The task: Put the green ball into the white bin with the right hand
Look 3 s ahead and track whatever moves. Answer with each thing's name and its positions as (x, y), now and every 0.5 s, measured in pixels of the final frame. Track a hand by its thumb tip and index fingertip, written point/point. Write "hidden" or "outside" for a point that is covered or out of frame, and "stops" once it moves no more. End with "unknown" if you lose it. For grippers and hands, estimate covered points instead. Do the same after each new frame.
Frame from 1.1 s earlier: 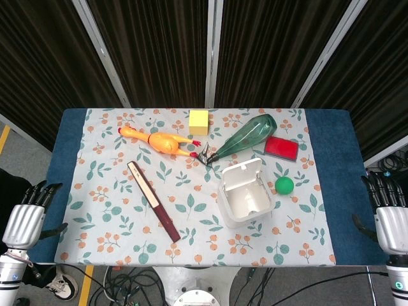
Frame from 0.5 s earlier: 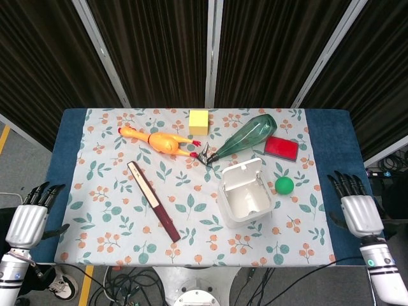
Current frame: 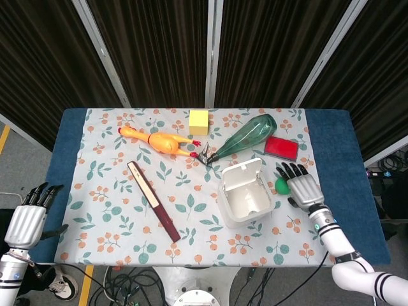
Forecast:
green ball: (284, 185) (284, 185) (286, 186) (286, 184) (270, 194) (249, 198) (236, 201)
right robot hand: (289, 198)/(277, 168) (282, 197)/(272, 170) (284, 196)/(277, 177) (286, 194)/(277, 174) (272, 206)/(260, 182) (269, 209)/(256, 176) (300, 210)/(294, 173)

